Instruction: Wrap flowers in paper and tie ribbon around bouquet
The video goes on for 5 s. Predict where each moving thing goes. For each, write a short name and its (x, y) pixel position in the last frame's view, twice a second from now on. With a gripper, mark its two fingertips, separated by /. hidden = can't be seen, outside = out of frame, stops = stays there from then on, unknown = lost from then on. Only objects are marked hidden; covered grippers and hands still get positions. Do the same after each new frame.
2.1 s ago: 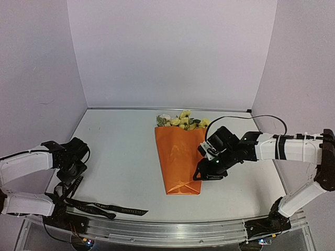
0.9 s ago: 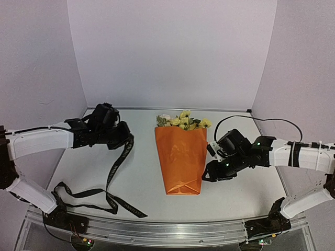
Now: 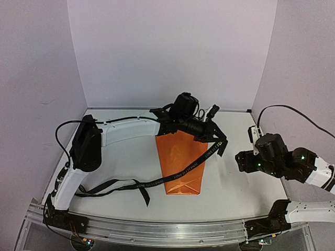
black printed ribbon: (148, 185) (147, 186) (147, 186) (147, 186) (147, 186) (147, 186) (147, 186) (148, 187) (148, 188) (149, 188) (161, 175)
robot's left gripper: (222, 140)/(225, 139) (184, 139)/(197, 138) (117, 161)/(130, 160) (120, 175)/(132, 180) (125, 177)/(135, 183) (128, 179)/(130, 180) (126, 169)/(128, 170) (115, 153)/(121, 154) (125, 171)/(132, 175) (125, 176)/(129, 178) (87, 150)/(88, 150)
robot's right gripper: (236, 157)/(252, 154) (229, 169)/(246, 167) (216, 175)/(231, 169) (216, 177)/(231, 170) (217, 176)/(231, 170) (206, 181)/(218, 173) (207, 183)/(216, 178) (217, 185)/(217, 185) (217, 185)/(218, 185) (220, 184)/(220, 184) (248, 172)/(248, 172)

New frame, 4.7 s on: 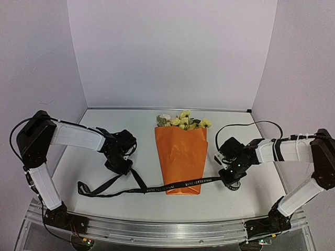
orange-wrapped flower bouquet: (182, 152) (182, 152) (182, 152) (182, 152) (182, 152) (182, 152) (182, 152) (181, 152) (180, 151) (180, 148) (180, 145)
black printed ribbon: (150, 189) (169, 165) (188, 142) (181, 167) (173, 177) (171, 177) (171, 177) (171, 177) (171, 177) (171, 175) (171, 181)
robot's left gripper: (123, 173)/(124, 173) (73, 146)/(73, 146) (66, 128)/(66, 128) (61, 149)/(61, 149) (55, 159)/(60, 154) (55, 158)/(67, 147) (98, 147)/(111, 140) (139, 152)/(148, 149) (152, 157)/(161, 154) (162, 161)/(169, 160) (168, 180)/(173, 181)
robot's right gripper: (224, 182)/(225, 182) (259, 166)/(259, 166) (284, 132)/(284, 132) (272, 163)/(272, 163) (268, 171)/(273, 169) (262, 177)/(278, 172) (221, 167)/(238, 171) (198, 157)/(209, 165) (196, 156)/(199, 160) (197, 155)/(197, 155) (196, 152)/(196, 152)

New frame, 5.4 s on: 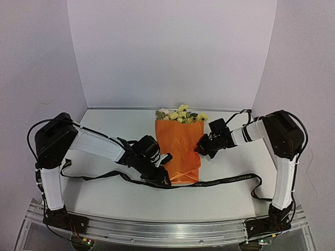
orange-wrapped flower bouquet: (180, 144) (181, 144) (181, 145) (181, 145) (181, 145) (179, 145) (180, 157) (179, 167) (178, 169) stops
robot's left gripper: (165, 185)/(171, 186) (152, 159)/(162, 157) (155, 160)/(165, 155) (159, 151)/(164, 149) (164, 148)/(164, 148) (164, 144)/(164, 144) (162, 156)/(162, 156) (155, 167)/(159, 166) (125, 157)/(136, 149) (85, 181)/(94, 167) (77, 180)/(83, 168)
robot's right gripper: (196, 150)/(196, 150) (196, 151)/(196, 151) (195, 152)/(195, 152) (195, 153)/(195, 153) (197, 152)/(197, 152) (197, 152)/(197, 152) (197, 165)/(197, 165) (196, 174)/(199, 176) (210, 169)/(225, 175) (232, 173)/(251, 181) (240, 176)/(257, 188)

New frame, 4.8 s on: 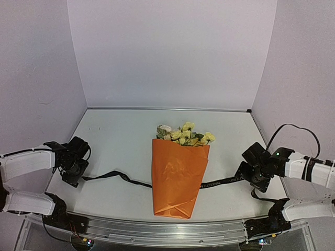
black printed ribbon: (171, 187) (171, 187) (172, 185) (174, 180) (176, 174) (178, 169) (190, 170) (204, 176) (203, 175) (202, 175) (198, 176)
robot's left gripper: (75, 182)/(82, 168) (81, 178)/(83, 174) (81, 163)/(81, 162) (81, 159)/(81, 159) (80, 145)/(80, 145) (83, 140)/(83, 140) (181, 118)/(181, 118) (201, 181)/(201, 181) (214, 170)/(214, 170) (199, 157)/(206, 167) (161, 163)/(168, 171)
robot's right gripper: (238, 175)/(256, 185) (245, 177)/(261, 190) (254, 179)/(266, 189) (255, 186)/(257, 188) (263, 167)/(264, 167) (264, 159)/(265, 159) (255, 161)/(255, 161) (248, 157)/(248, 158) (240, 145)/(240, 145) (235, 140)/(235, 140) (215, 145)/(215, 145)

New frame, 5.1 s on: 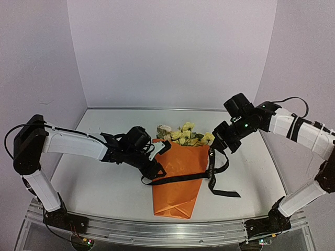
black printed ribbon: (198, 176) (198, 179) (198, 180) (197, 181) (195, 180) (190, 176) (189, 174) (187, 172) (183, 168) stops
robot's left gripper: (159, 167)/(165, 174) (158, 178)/(164, 185) (157, 178)/(163, 187) (157, 182)/(162, 189) (160, 186)/(160, 186) (164, 168)/(164, 168) (168, 156)/(169, 156) (170, 160)/(170, 160) (169, 165)/(170, 166) (168, 164)/(171, 166) (168, 163)/(168, 163)
robot's right gripper: (211, 147)/(212, 147) (202, 159)/(202, 159) (201, 157)/(201, 157) (201, 155)/(202, 155) (200, 155)/(200, 155) (176, 154)/(176, 154) (173, 168)/(173, 168) (173, 159)/(173, 159) (171, 143)/(171, 143) (173, 144)/(173, 144) (171, 149)/(172, 151)

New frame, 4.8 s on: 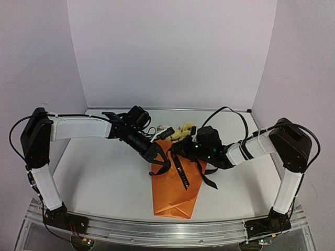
robot's left gripper: (168, 164)/(169, 165) (168, 155)/(168, 155) (167, 154)/(167, 154) (167, 154)/(167, 154) (168, 155)/(168, 155) (168, 155)/(168, 155) (168, 155)/(168, 155) (172, 161)/(173, 161) (177, 166)/(177, 166) stops
robot's right gripper: (173, 145)/(173, 146) (174, 153)/(182, 160) (179, 167)/(191, 170) (177, 176)/(187, 177) (178, 174)/(181, 175) (177, 176)/(186, 176) (176, 172)/(176, 172) (180, 171)/(180, 171) (177, 173)/(187, 174) (177, 166)/(177, 166) (172, 152)/(172, 152)

